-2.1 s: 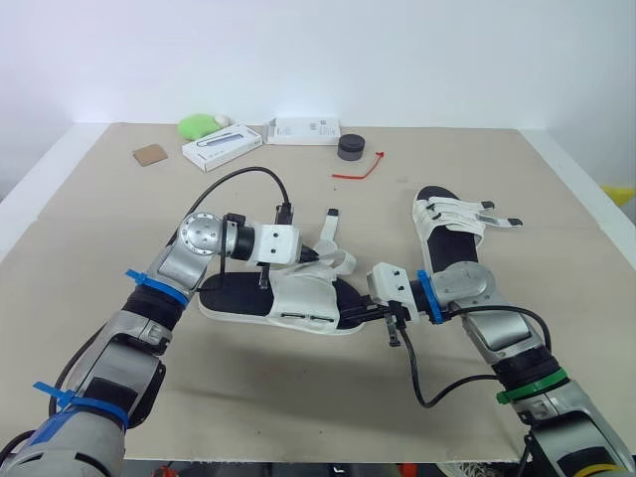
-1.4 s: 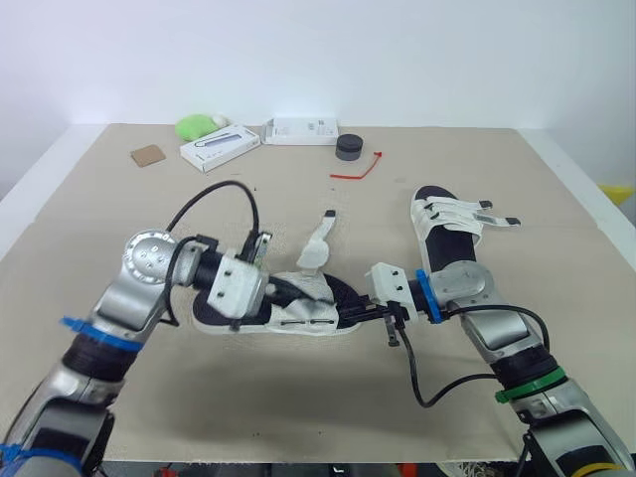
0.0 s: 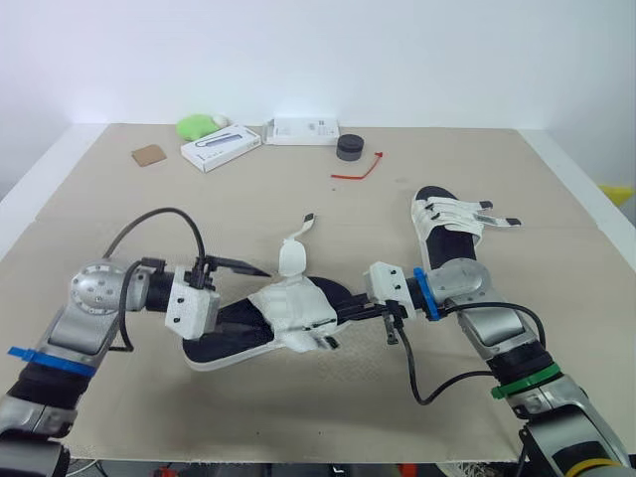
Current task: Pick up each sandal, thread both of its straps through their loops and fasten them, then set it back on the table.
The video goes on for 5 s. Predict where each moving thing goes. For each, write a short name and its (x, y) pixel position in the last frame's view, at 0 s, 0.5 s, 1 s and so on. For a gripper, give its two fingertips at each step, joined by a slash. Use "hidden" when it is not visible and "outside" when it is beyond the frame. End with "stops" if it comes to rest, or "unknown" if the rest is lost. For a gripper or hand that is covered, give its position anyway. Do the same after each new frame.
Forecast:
white and black sandal: (273, 319) (273, 318) (282, 305) (291, 293) (297, 286) (302, 280) stops
left gripper: (272, 276)/(262, 326) (281, 271)/(272, 317) (297, 271)/(288, 299) (309, 268)/(301, 286) (316, 262)/(309, 279) (323, 256)/(317, 272) (305, 235)/(297, 264) (317, 241)/(317, 288) (323, 263)/(317, 309) (329, 279)/(320, 332) (328, 299)/(319, 349)
right gripper: (334, 309)/(338, 319) (333, 308)/(337, 318) (338, 305)/(342, 314) (345, 301)/(348, 310) (349, 297)/(353, 306) (354, 293)/(357, 302) (355, 292)/(358, 301) (353, 290)/(356, 299) stops

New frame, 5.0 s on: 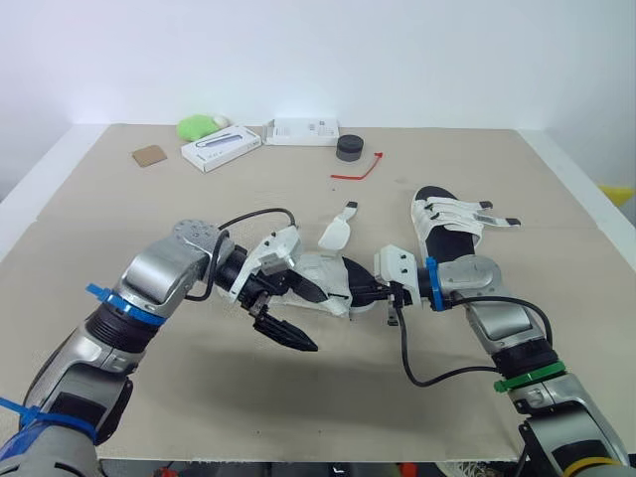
left gripper: (328, 299)/(319, 349) (326, 335)/(303, 386) (298, 344)/(278, 393) (270, 354)/(252, 400) (285, 357)/(276, 388) (299, 361)/(299, 375) (311, 359)/(317, 366) (320, 348)/(328, 362) (331, 350)/(337, 357) (325, 324)/(329, 326) (308, 275)/(310, 276)

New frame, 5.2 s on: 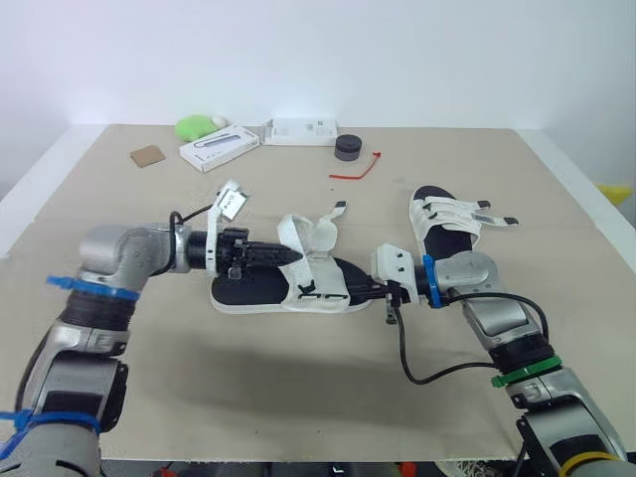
left gripper: (301, 255)/(303, 256) (306, 256)/(308, 257) (304, 265)/(306, 266) (306, 272)/(308, 273) (312, 269)/(314, 270) (318, 265)/(320, 266) (322, 263)/(324, 264) (321, 279)/(323, 280) (310, 287)/(310, 300) (291, 298)/(297, 296) (296, 322)/(310, 296)

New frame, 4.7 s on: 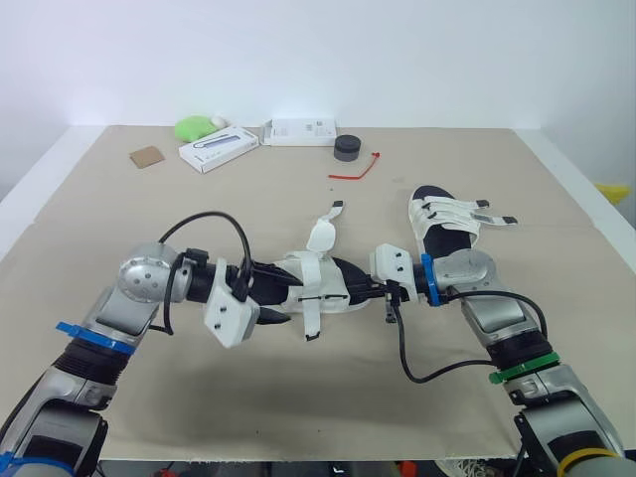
left gripper: (291, 318)/(304, 284) (299, 324)/(314, 303) (295, 320)/(296, 345) (294, 326)/(295, 362) (306, 315)/(317, 341) (317, 329)/(321, 332) (305, 354)/(308, 356) (300, 358)/(301, 375) (300, 361)/(304, 380) (308, 362)/(320, 363) (315, 363)/(336, 346)

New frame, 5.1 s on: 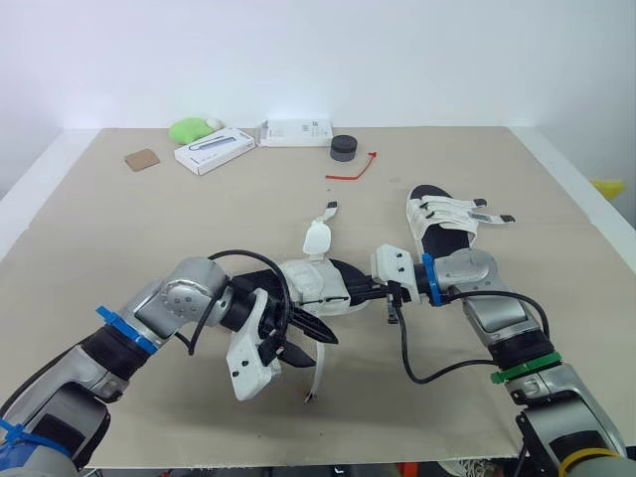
left gripper: (317, 364)/(339, 343) (313, 366)/(316, 363) (329, 255)/(331, 258) (299, 245)/(301, 244) (300, 247)/(302, 246) (300, 248)/(302, 248) (302, 208)/(315, 238) (302, 237)/(304, 247) (303, 241)/(303, 244) (314, 223)/(319, 221) (334, 223)/(341, 219)

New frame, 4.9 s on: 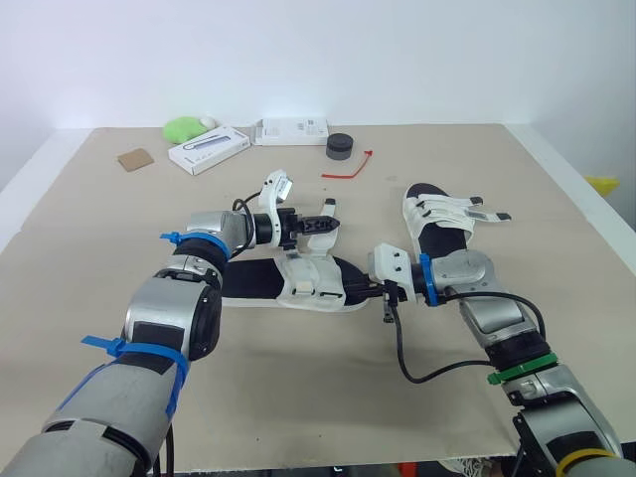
white and black sandal: (292, 280) (292, 280) (293, 280) (294, 280) (299, 283) (299, 284) (299, 284) (299, 284) (295, 288) (288, 295) (286, 299)
left gripper: (334, 227)/(341, 224) (335, 214)/(342, 209) (334, 225)/(340, 221) (335, 231)/(338, 230) (346, 222)/(349, 221) (353, 237)/(357, 237) (350, 229)/(353, 228) (350, 231)/(352, 232) (341, 238)/(342, 238) (324, 243)/(326, 241) (326, 252)/(328, 250)

